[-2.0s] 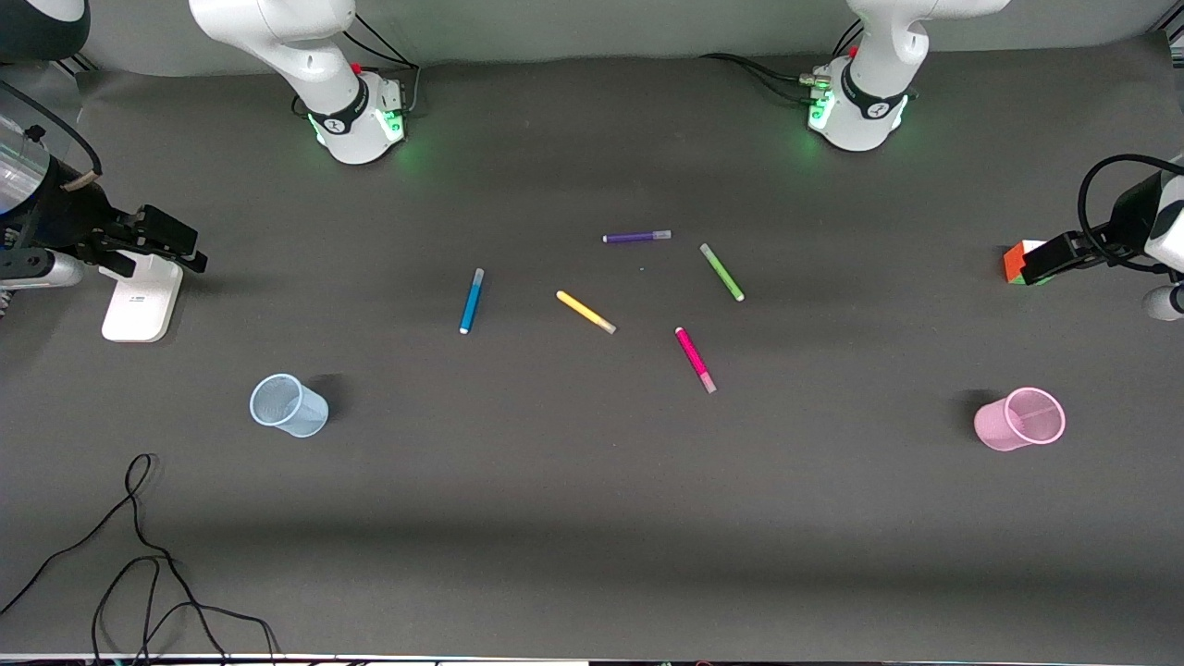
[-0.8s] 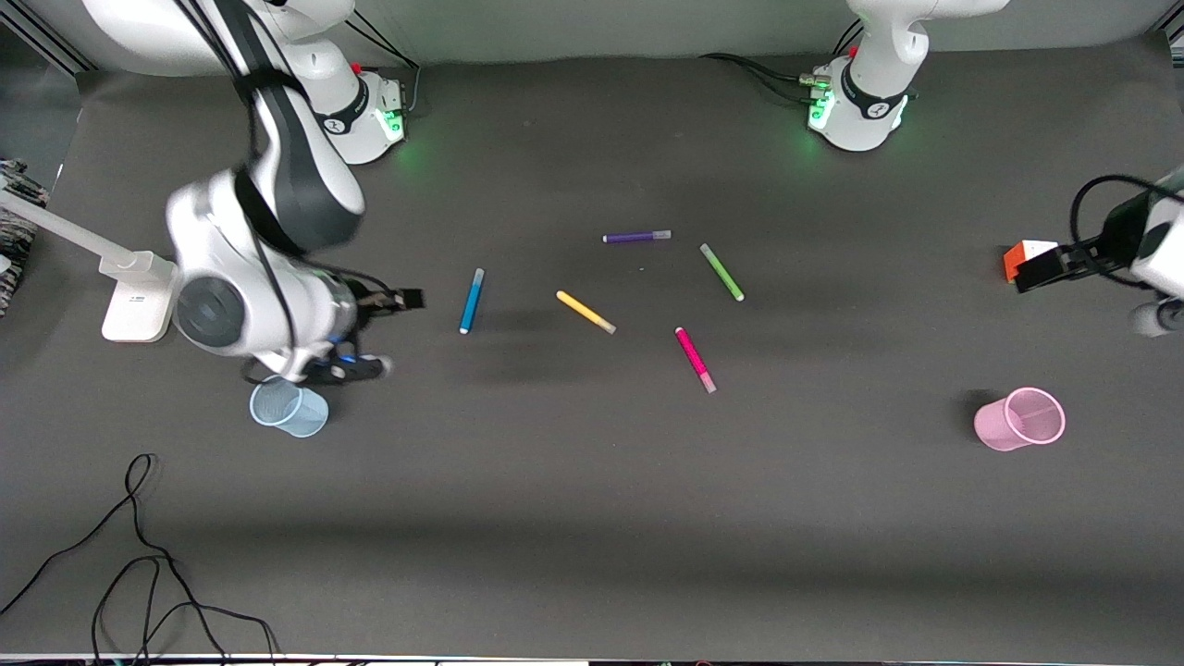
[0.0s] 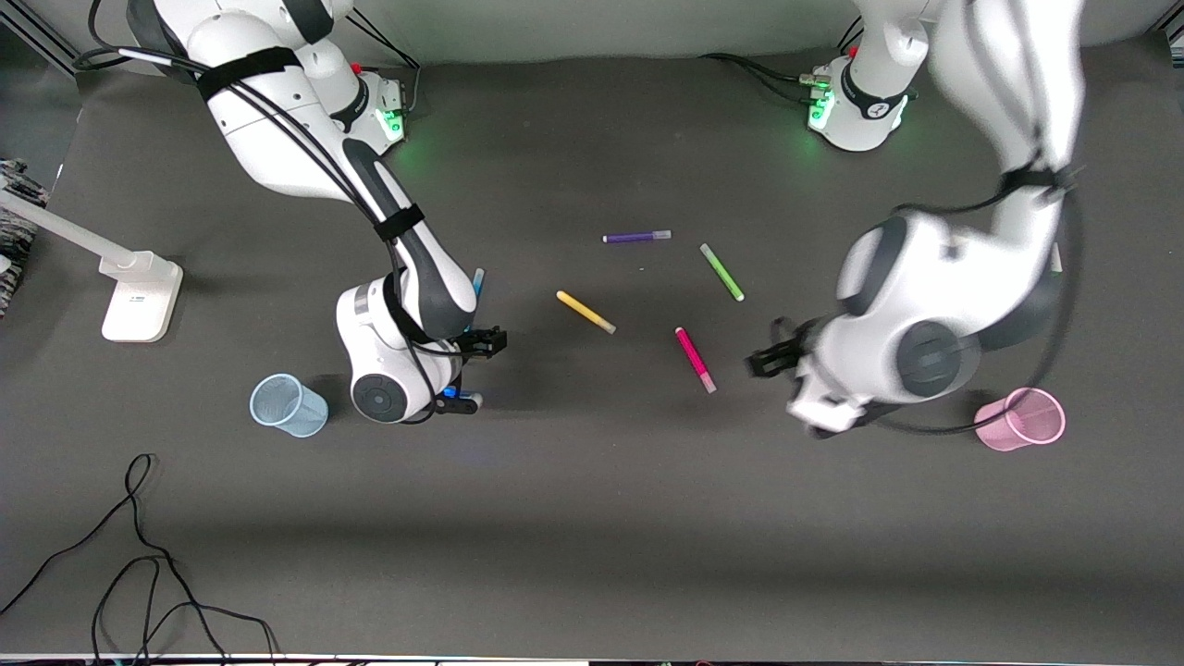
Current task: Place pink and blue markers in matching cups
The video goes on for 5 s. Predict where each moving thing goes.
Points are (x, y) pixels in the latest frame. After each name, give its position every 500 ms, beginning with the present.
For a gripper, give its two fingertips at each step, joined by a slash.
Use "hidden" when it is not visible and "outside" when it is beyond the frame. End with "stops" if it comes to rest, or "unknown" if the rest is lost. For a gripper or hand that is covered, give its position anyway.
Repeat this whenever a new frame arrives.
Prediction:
blue marker: (472, 302) (472, 302) (472, 302) (473, 301) (463, 303) (380, 319) (311, 333) hidden hidden hidden hidden
pink marker: (696, 359) (696, 359) (696, 359) (696, 359) (704, 359) (752, 360) (806, 361) (889, 361) (972, 362) (1043, 364) (1018, 373)
robot's left gripper: (755, 357)/(808, 335) (688, 390)/(731, 363) (685, 367)/(721, 345) (677, 360)/(709, 339) (684, 355)/(699, 345) (696, 357)/(703, 352) (823, 360)/(832, 355) (1008, 359)/(1018, 356) (1055, 352)/(1064, 350) (1038, 362)/(1046, 360) (1020, 369)/(1027, 367)
robot's right gripper: (447, 327)/(494, 330) (430, 324)/(473, 333) (441, 322)/(481, 331) (459, 325)/(468, 326) (464, 324)/(472, 326) (394, 334)/(404, 334) (273, 366)/(285, 364) (194, 406)/(206, 402) (236, 420)/(248, 416) (267, 416)/(277, 412) (260, 411)/(274, 405)

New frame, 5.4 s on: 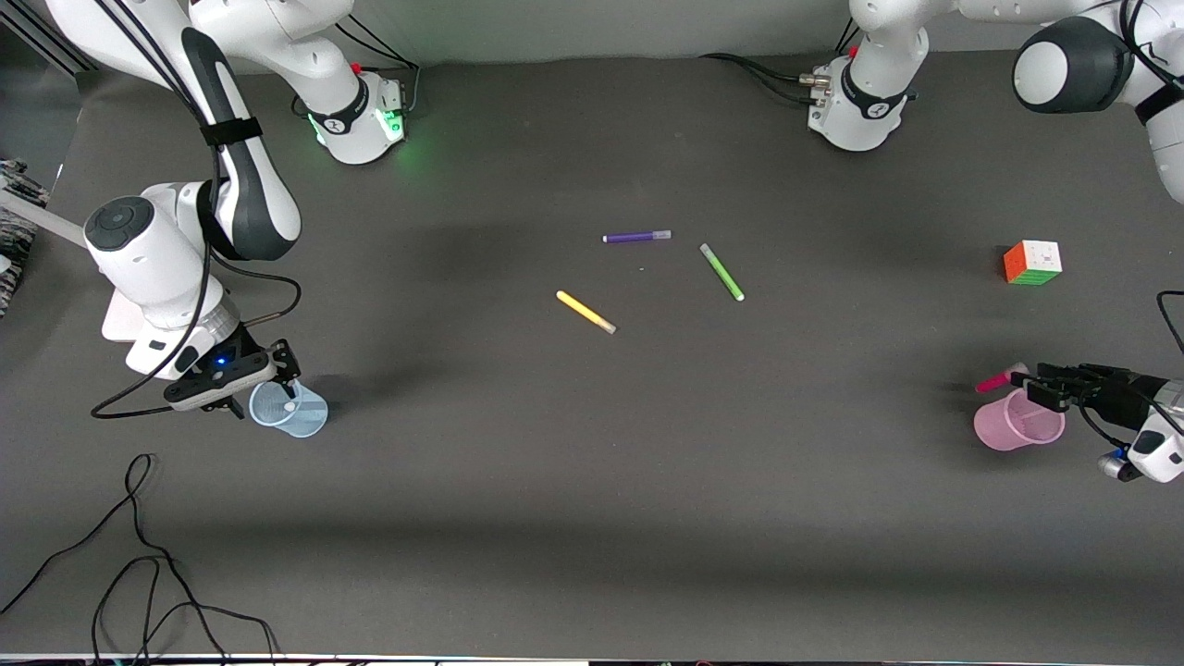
pink marker: (1001, 379) (951, 354) stops
robot's left gripper: (1014, 377)/(1038, 369) (1010, 385)/(1051, 372) (1007, 376)/(1055, 364) (969, 341)/(1025, 329) (936, 338)/(983, 325) (926, 336)/(972, 324) stops
robot's right gripper: (243, 414)/(288, 396) (227, 396)/(284, 371) (173, 333)/(234, 311) (131, 292)/(199, 279) (179, 299)/(246, 289) (154, 295)/(223, 286) (137, 290)/(206, 281) (144, 313)/(212, 306) (138, 315)/(206, 308) (141, 316)/(208, 310) (157, 319)/(224, 311)

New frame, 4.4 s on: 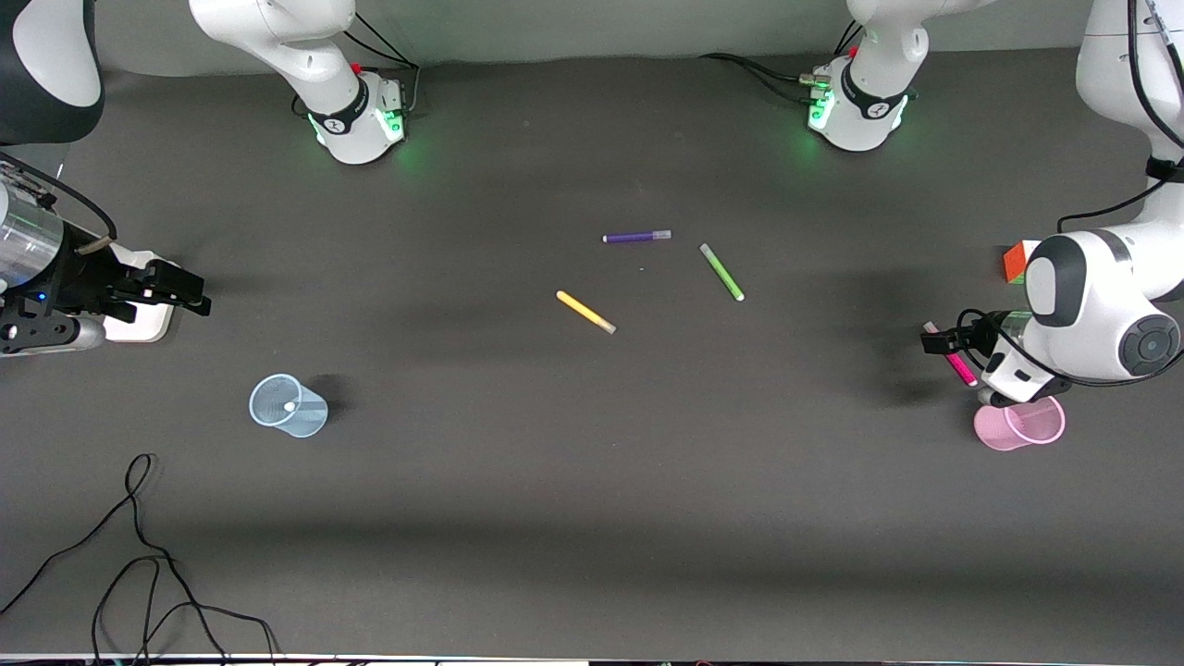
pink marker: (951, 353) (951, 353) (951, 353) (951, 353) (951, 353) (951, 353) (951, 353) (951, 353) (951, 354) (952, 354) (982, 330)
robot's left gripper: (924, 339)/(972, 327) (924, 339)/(971, 328) (927, 337)/(974, 325) (928, 330)/(972, 318) (927, 321)/(969, 308) (927, 324)/(970, 312) (928, 311)/(968, 299) (925, 321)/(963, 308) (915, 327)/(942, 319) (925, 325)/(933, 322) (957, 289)/(965, 286)
robot's right gripper: (138, 315)/(206, 309) (156, 318)/(224, 310) stops

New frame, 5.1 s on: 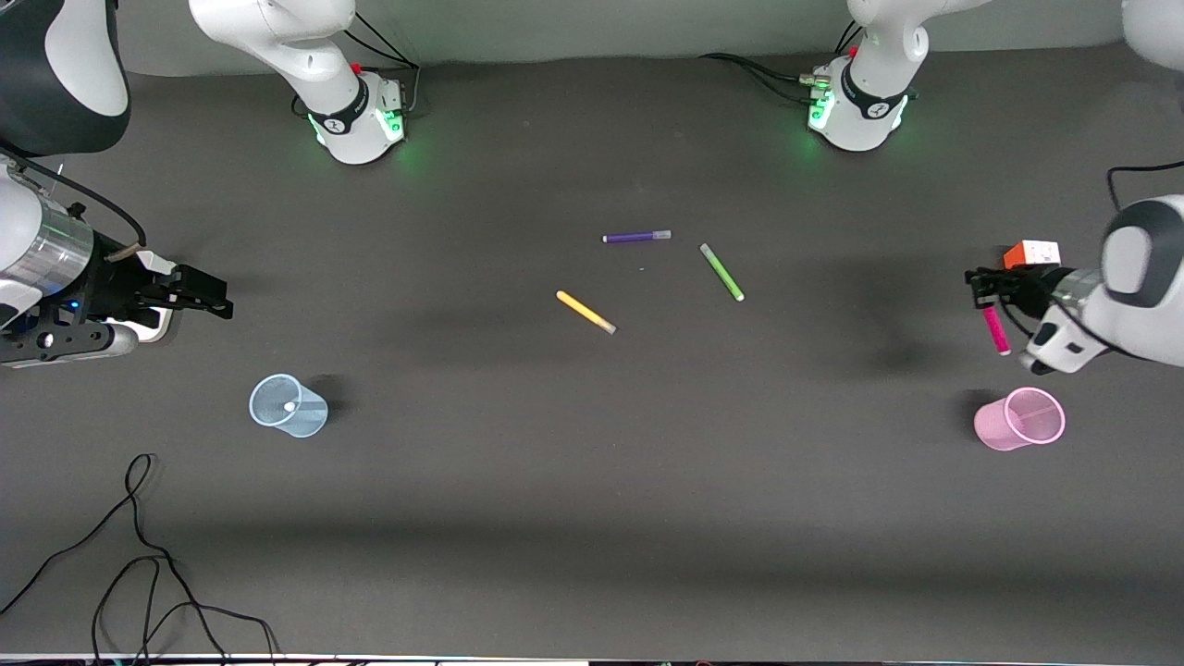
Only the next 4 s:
pink marker: (993, 322) (1040, 343) (1053, 366) (1043, 385) (1024, 395) (1016, 406) stops
robot's left gripper: (969, 276)/(978, 273) (1021, 290)/(1030, 287) (1036, 319)/(1043, 315) (1024, 342)/(1030, 339) (1012, 351)/(1020, 347) (1002, 360)/(1033, 344) (1016, 356)/(1064, 340) (996, 282)/(1061, 269) (987, 214)/(1057, 203)

